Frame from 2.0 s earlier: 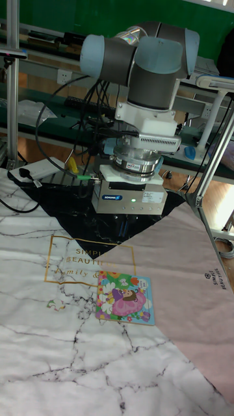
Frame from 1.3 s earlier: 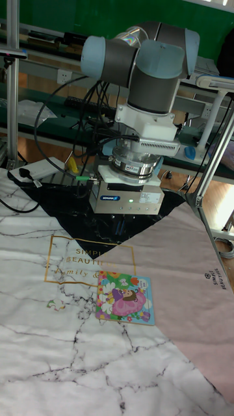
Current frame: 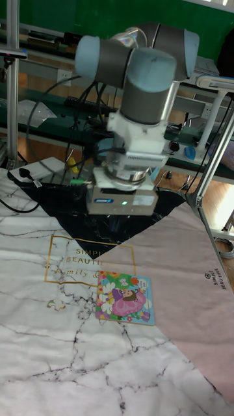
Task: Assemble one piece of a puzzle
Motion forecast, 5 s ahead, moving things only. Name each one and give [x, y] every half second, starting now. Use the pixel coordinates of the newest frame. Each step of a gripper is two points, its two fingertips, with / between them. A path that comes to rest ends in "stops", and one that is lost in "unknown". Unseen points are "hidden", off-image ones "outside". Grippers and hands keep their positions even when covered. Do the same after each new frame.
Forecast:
black two-finger gripper: [112, 231]/[116, 231] [85, 250]/[89, 250] [69, 264]/[75, 263] [60, 274]/[70, 272] [53, 287]/[69, 283] [50, 296]/[69, 290] [50, 300]/[68, 292] [51, 303]/[68, 294] [52, 305]/[68, 295] stops

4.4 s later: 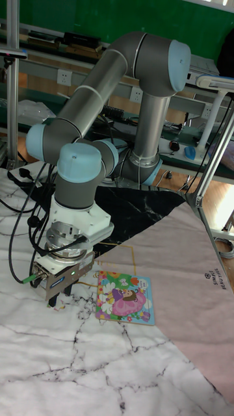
black two-finger gripper: [52, 306]/[68, 295] [52, 307]/[67, 295] [51, 307]/[66, 295] [51, 307]/[65, 295] [62, 299]/[77, 287] [67, 295]/[81, 283] [61, 299]/[76, 287] [55, 302]/[71, 291] [52, 305]/[68, 294] [48, 309]/[65, 298] [47, 310]/[64, 299]

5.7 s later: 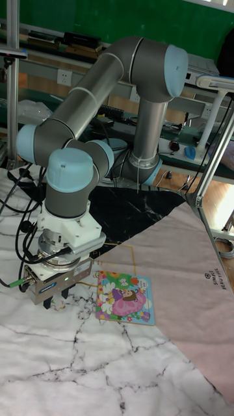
black two-finger gripper: [47, 309]/[65, 298] [47, 310]/[65, 300] [47, 311]/[65, 302] [48, 311]/[66, 302] [48, 311]/[66, 302] [49, 311]/[67, 302] [50, 311]/[68, 302] [49, 309]/[68, 301] stops

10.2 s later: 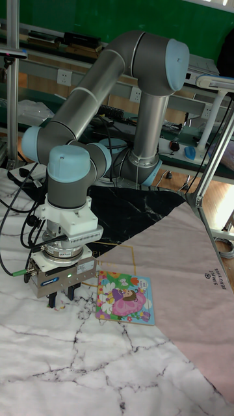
black two-finger gripper: [52, 308]/[71, 300] [52, 308]/[71, 300] [52, 308]/[71, 300] [52, 308]/[71, 300] [52, 308]/[71, 300] [52, 308]/[71, 300] [52, 308]/[71, 300] [51, 308]/[70, 301] [49, 309]/[68, 301] stops

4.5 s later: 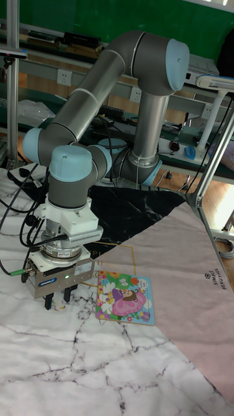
black two-finger gripper: [48, 309]/[67, 302] [48, 310]/[67, 302] [48, 310]/[67, 303] [48, 310]/[67, 303] [46, 310]/[65, 303] [45, 310]/[64, 303] [44, 310]/[63, 303] stops

